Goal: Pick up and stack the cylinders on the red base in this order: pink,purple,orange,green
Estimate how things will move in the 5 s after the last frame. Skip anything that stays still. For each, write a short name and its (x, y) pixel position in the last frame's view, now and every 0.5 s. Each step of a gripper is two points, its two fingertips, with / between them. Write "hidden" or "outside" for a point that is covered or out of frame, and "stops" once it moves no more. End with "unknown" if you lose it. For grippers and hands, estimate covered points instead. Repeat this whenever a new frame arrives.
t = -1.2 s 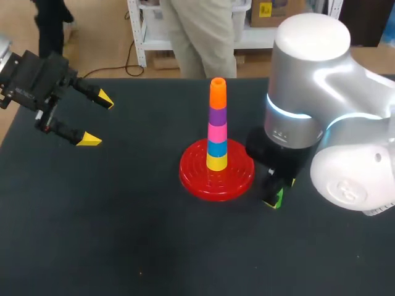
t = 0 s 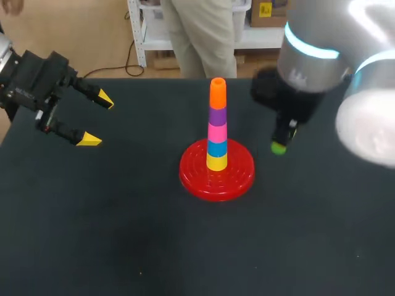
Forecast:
green cylinder: (281, 141) (270, 94) (250, 74) (234, 68) (225, 65) (218, 65) (218, 64) (218, 65) (218, 67) stops
robot's right gripper: (282, 145)/(287, 136) (272, 91)/(277, 81) (251, 77)/(255, 66) (233, 70)/(236, 58) (223, 68)/(226, 57) (219, 70)/(222, 59) (219, 70)/(222, 60) (219, 70)/(222, 59) (220, 73)/(222, 62) (220, 70)/(223, 60) (222, 74)/(224, 64)

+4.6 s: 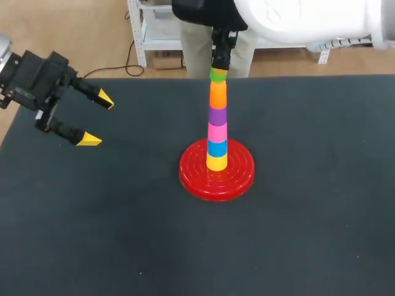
robot's right gripper: (221, 72)/(224, 61) (221, 74)/(223, 64) (221, 71)/(223, 61) (222, 77)/(224, 67) (222, 77)/(224, 67) (220, 77)/(223, 67) (222, 78)/(224, 69) (220, 78)/(223, 69) (217, 83)/(222, 67) (216, 94)/(225, 61) (217, 78)/(229, 45)

